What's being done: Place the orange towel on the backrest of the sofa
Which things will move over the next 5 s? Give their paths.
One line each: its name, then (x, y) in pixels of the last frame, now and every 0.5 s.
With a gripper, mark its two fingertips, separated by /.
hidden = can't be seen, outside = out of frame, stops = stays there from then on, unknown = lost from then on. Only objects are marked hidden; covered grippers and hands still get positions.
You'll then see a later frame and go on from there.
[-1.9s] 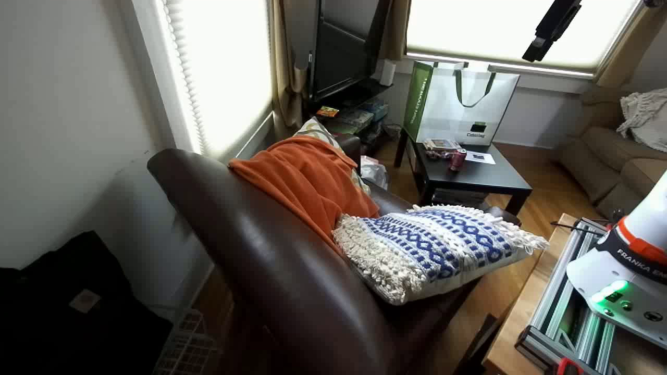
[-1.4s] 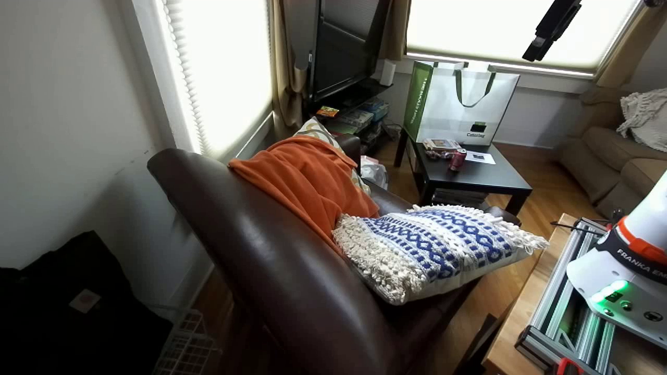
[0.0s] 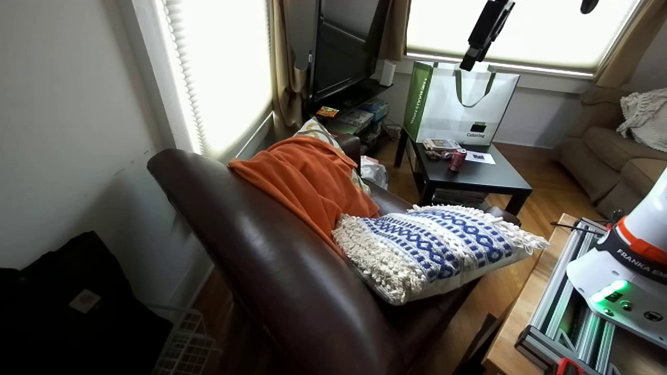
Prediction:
gripper: (476, 60)/(466, 69) (446, 65)/(434, 75) (445, 64)/(433, 74) (402, 67)/(386, 75) (357, 88)/(334, 98) (322, 112)/(298, 123) (309, 140)/(286, 152) (295, 159)/(273, 174) (293, 170)/(272, 185) (289, 182)/(271, 195) (280, 189)/(274, 193)

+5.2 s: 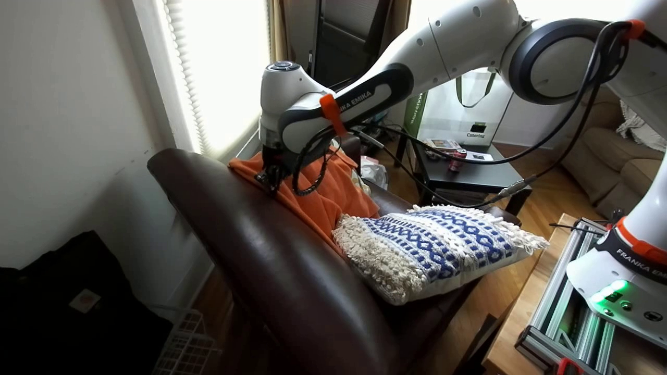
orange towel: (310, 184) (308, 180) (302, 171) (285, 162) (272, 158) (269, 157) (233, 154) (194, 150) (184, 180) (221, 223) (238, 237)
gripper: (275, 192)/(274, 193) (269, 158)/(268, 159) (262, 108)/(261, 108) (234, 73)/(232, 73) (211, 63)/(210, 64) (208, 62)/(207, 63) outside outside (12, 23)/(2, 31) (97, 44)/(74, 59) (212, 74)/(197, 88)

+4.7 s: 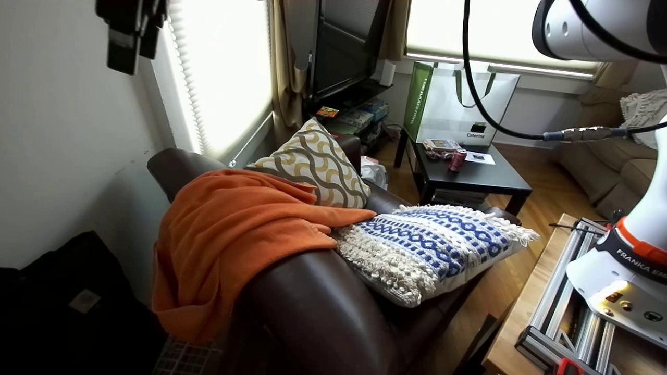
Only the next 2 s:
gripper: (142, 55)/(122, 70) (237, 74)/(221, 89) (273, 65)/(242, 73) (279, 72)/(228, 77) (313, 89)/(266, 99)

